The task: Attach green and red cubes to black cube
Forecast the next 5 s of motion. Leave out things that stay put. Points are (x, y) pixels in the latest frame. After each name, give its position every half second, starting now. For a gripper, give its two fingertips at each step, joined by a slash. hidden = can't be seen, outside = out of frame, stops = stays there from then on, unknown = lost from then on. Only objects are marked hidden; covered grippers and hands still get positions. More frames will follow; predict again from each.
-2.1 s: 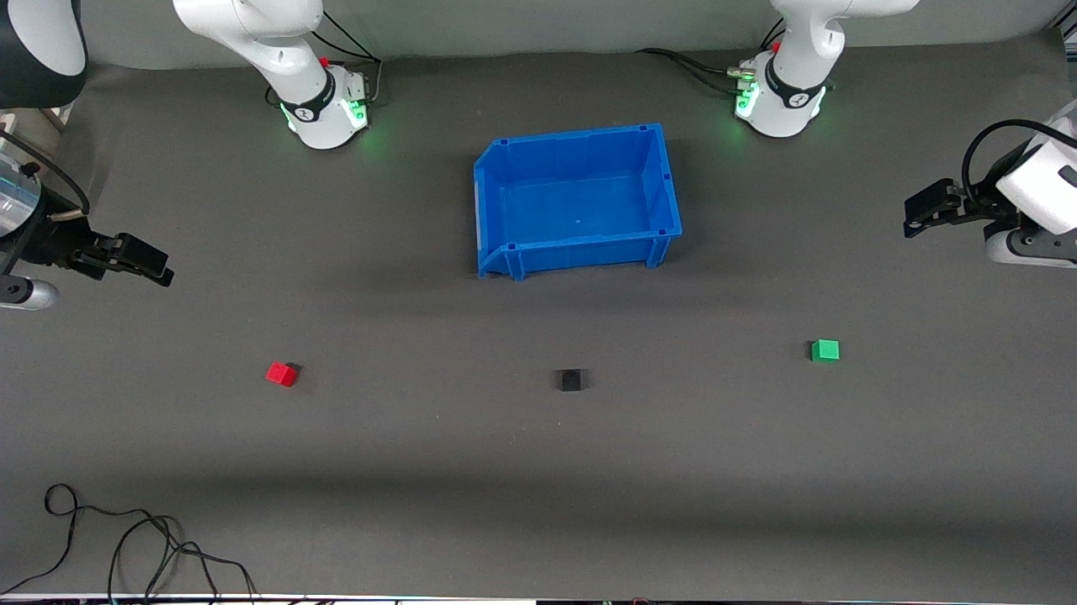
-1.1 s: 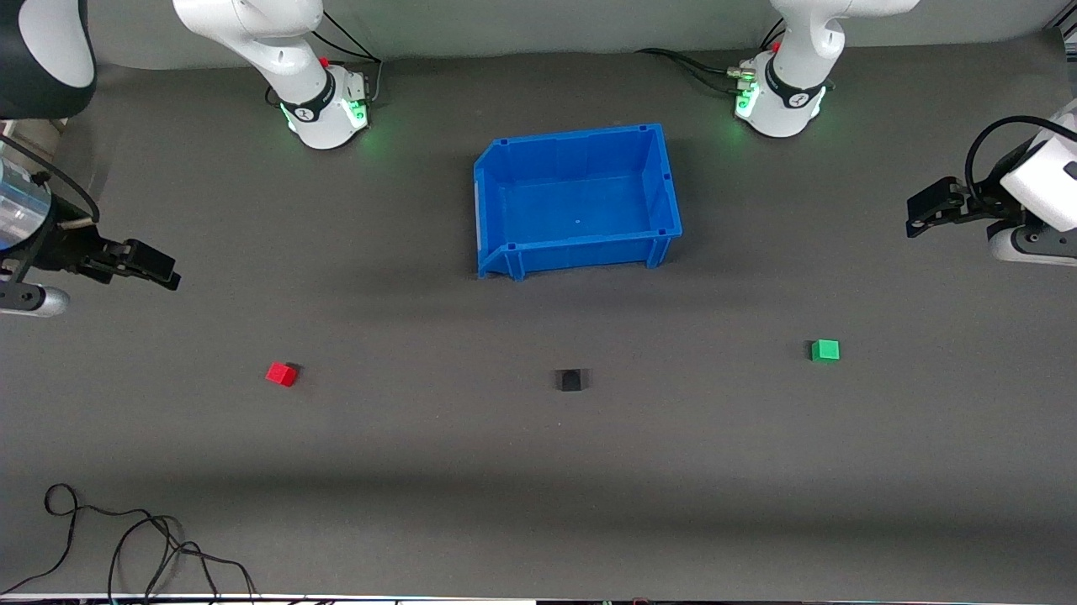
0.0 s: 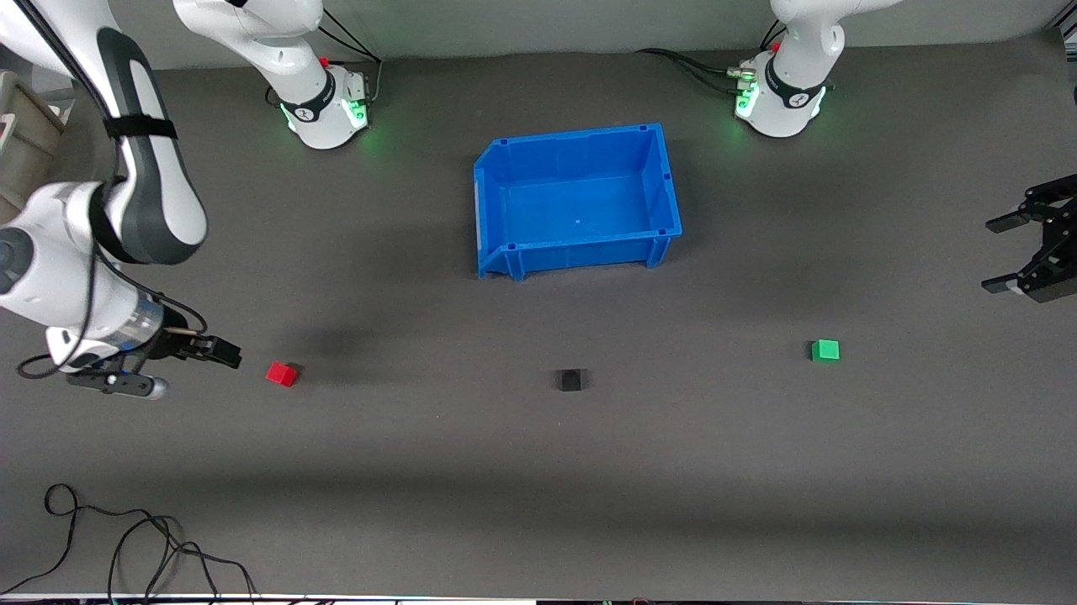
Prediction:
red cube: (283, 375) (283, 375) (283, 375) (283, 375) (283, 375) (299, 380) (351, 386) (424, 388) (466, 386) (508, 384) (537, 381)
green cube: (825, 351) (825, 351) (825, 351) (825, 351) (825, 351) (825, 351) (825, 352) (819, 354) (757, 360) (694, 367) (628, 375)
robot's left gripper: (985, 285)/(989, 230) (929, 305)/(924, 250) (886, 321)/(875, 272) (851, 338)/(842, 295) (840, 348)/(832, 306) (841, 364)/(832, 322) (831, 369)/(824, 330) (828, 368)/(824, 350) (811, 385)/(808, 365) (707, 384)/(705, 364) (624, 388)/(622, 368)
robot's right gripper: (189, 355)/(237, 363) (226, 372)/(265, 383) (247, 378)/(283, 390) (259, 374)/(293, 388) (270, 377)/(291, 386) (279, 380)/(293, 387) (351, 388)/(363, 399) (418, 386)/(427, 403) (476, 384)/(479, 403) (515, 378)/(517, 396) (531, 374)/(533, 392)

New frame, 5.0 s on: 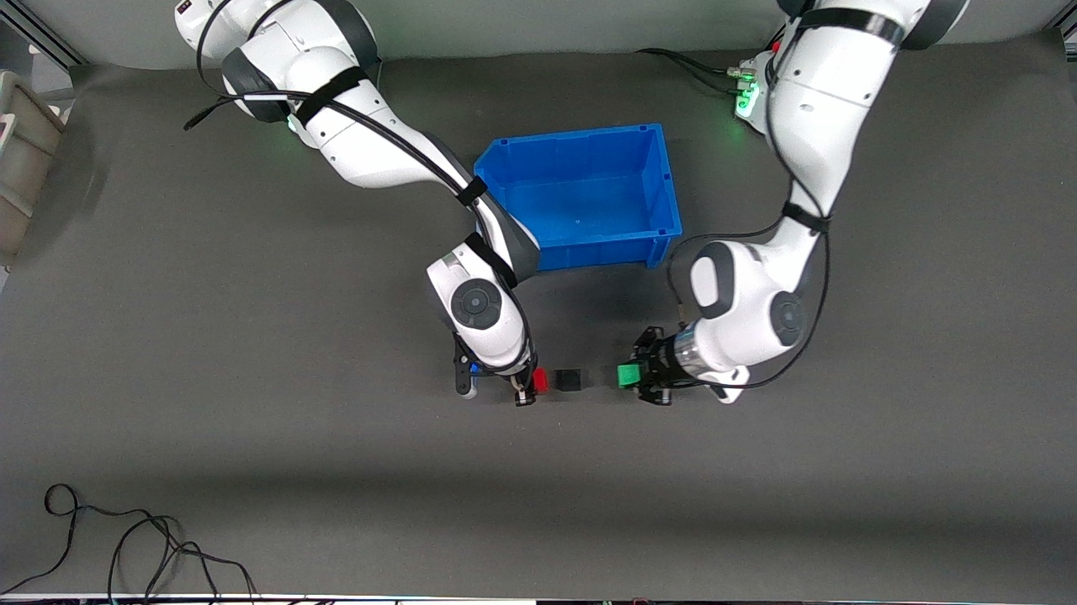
green cube: (629, 375) (606, 376) (590, 376) stops
robot's left gripper: (628, 387)/(626, 368) (599, 389)/(597, 370) (587, 387)/(584, 368) (580, 387)/(578, 368) (584, 397)/(580, 361) (661, 402)/(665, 353) (797, 353)/(824, 309) (888, 283)/(934, 253) (898, 241)/(962, 233) (920, 220)/(992, 219) (909, 241)/(981, 242)
robot's right gripper: (530, 375)/(532, 392) (540, 372)/(542, 390) (541, 375)/(542, 393) (541, 377)/(543, 395) (539, 372)/(541, 413) (491, 377)/(498, 426) (338, 312)/(366, 362) (157, 272)/(207, 298) (97, 284)/(160, 289) (107, 274)/(168, 277) (100, 274)/(160, 278)

